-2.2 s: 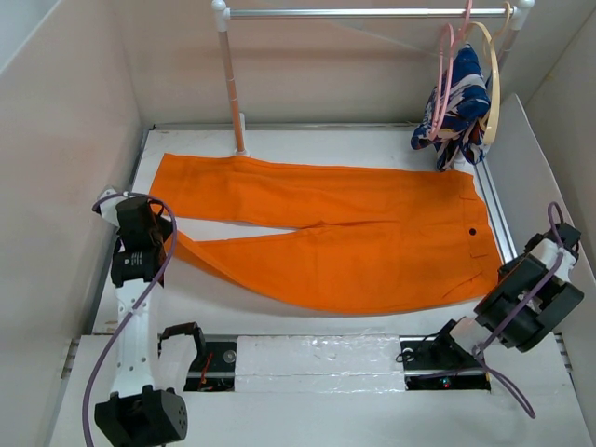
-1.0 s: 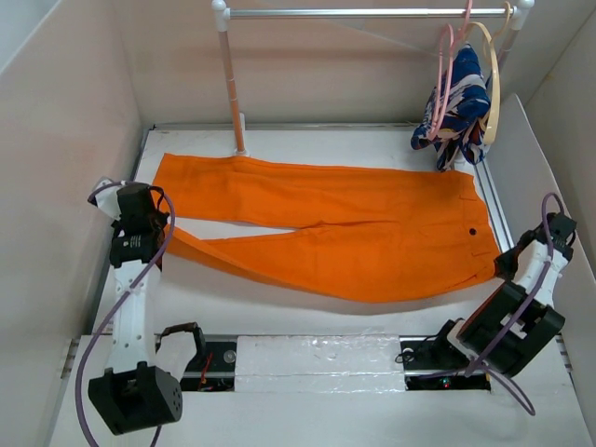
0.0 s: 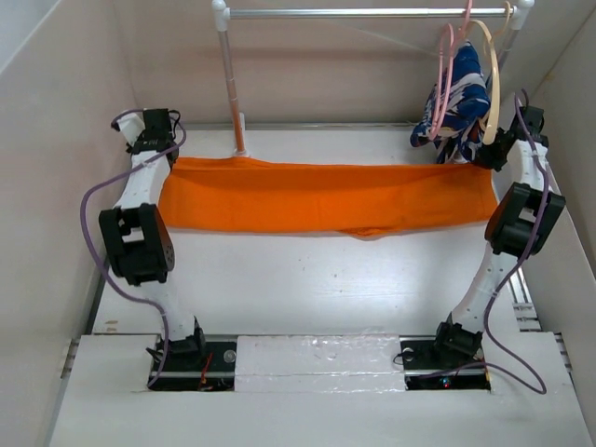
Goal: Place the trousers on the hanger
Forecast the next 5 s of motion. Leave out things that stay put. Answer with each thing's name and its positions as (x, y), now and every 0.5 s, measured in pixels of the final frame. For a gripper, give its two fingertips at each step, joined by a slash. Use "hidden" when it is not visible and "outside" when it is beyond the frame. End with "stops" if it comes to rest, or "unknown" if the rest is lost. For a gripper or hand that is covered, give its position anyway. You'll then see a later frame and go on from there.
orange trousers: (325, 196) (325, 195) (325, 195) (325, 195) (324, 205) (303, 239) (300, 239) (291, 238) (298, 234) (328, 235) (305, 245)
robot's left gripper: (150, 164)/(151, 162) (141, 170)/(163, 151) (166, 223)/(186, 200) (178, 224)/(189, 205) (175, 220)/(176, 218) (150, 254)/(170, 227) (280, 232)/(283, 231) (280, 258)/(282, 258) (298, 272)/(300, 272) (358, 279)/(360, 280) (182, 188)/(187, 182)
robot's right gripper: (478, 163)/(478, 163) (473, 161)/(487, 174) (478, 204)/(487, 215) (451, 213)/(457, 222) (459, 236)/(459, 236) (462, 255)/(481, 279) (472, 258)/(474, 263) (430, 220)/(431, 220) (425, 154)/(426, 154) (436, 122)/(438, 122) (275, 166)/(276, 166)

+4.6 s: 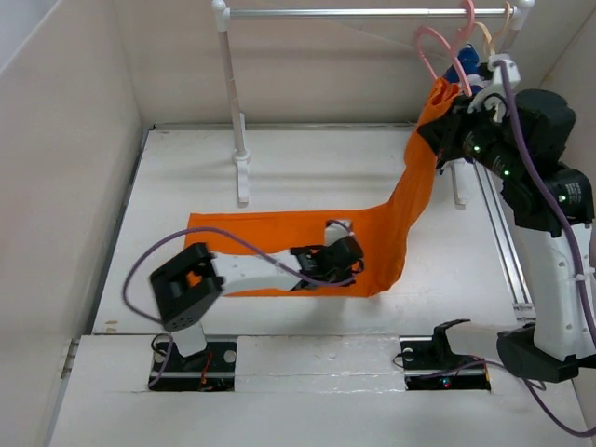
orange trousers: (333, 235) (299, 248) (277, 256) stops
pink hanger: (453, 70) (453, 71) (452, 72) (450, 72) (444, 73) (443, 75) (443, 90) (410, 146) (410, 158) (402, 178) (379, 221)
robot's left gripper: (348, 275)/(351, 275) (169, 182)/(174, 175) (192, 205)/(203, 193) (244, 234)/(253, 229) (264, 221)/(272, 219) (272, 207)/(286, 204) (315, 126)/(337, 121) (387, 149)/(410, 142) (398, 159)/(415, 153) (414, 164)/(416, 163) (386, 232)/(388, 231)
robot's right gripper: (421, 125)/(422, 125) (249, 184)/(250, 183) (273, 233)/(273, 232) (448, 65)/(474, 58) (449, 93)/(472, 88) (447, 89)/(448, 89) (453, 117)/(454, 117) (423, 171)/(424, 171) (417, 184)/(417, 184) (408, 202)/(421, 199) (405, 230)/(405, 230)

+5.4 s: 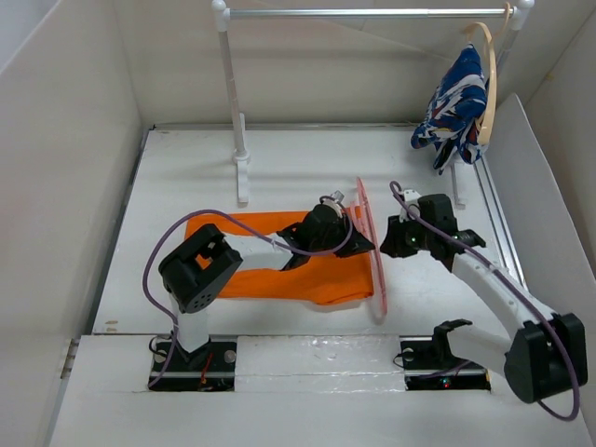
orange trousers: (277, 256) (277, 256) (291, 254) (335, 244) (332, 247) (334, 243) (339, 223) (351, 220) (355, 184) (387, 149) (396, 133)
pink hanger: (371, 242) (369, 250) (358, 248) (333, 240) (326, 240) (338, 227) (356, 184) (363, 179) (362, 152) (394, 98) (412, 75)
robot's left gripper: (372, 247)/(374, 246) (362, 254)/(365, 253) (353, 249)/(355, 249) (323, 243)/(326, 243) (323, 238)/(325, 237) (340, 221)/(343, 221) (357, 174)/(360, 174) (363, 169)/(366, 169) (351, 143)/(370, 143) (295, 88)/(334, 85) (303, 139)/(340, 138)
robot's right gripper: (379, 249)/(384, 247) (361, 253)/(371, 252) (374, 237)/(374, 237) (419, 234)/(419, 234) (416, 239)/(416, 239) (409, 242)/(412, 243) (371, 205)/(389, 195) (333, 215)/(344, 211) (339, 196)/(341, 196) (372, 121)/(374, 123) (385, 94)/(386, 97)

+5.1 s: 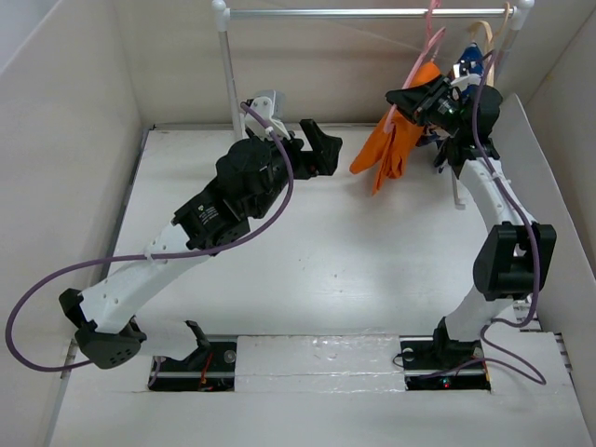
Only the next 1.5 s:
orange trousers: (399, 129) (410, 126) (419, 137) (417, 129)
pink hanger: (417, 69) (435, 69) (444, 74) (440, 75)
robot's left gripper: (304, 140)/(340, 139) (307, 150)/(342, 150) (302, 153)/(343, 152) (281, 150)/(318, 143)
robot's right gripper: (388, 92)/(389, 95) (417, 90)/(417, 93) (427, 77)/(435, 91) (442, 71)/(468, 81)

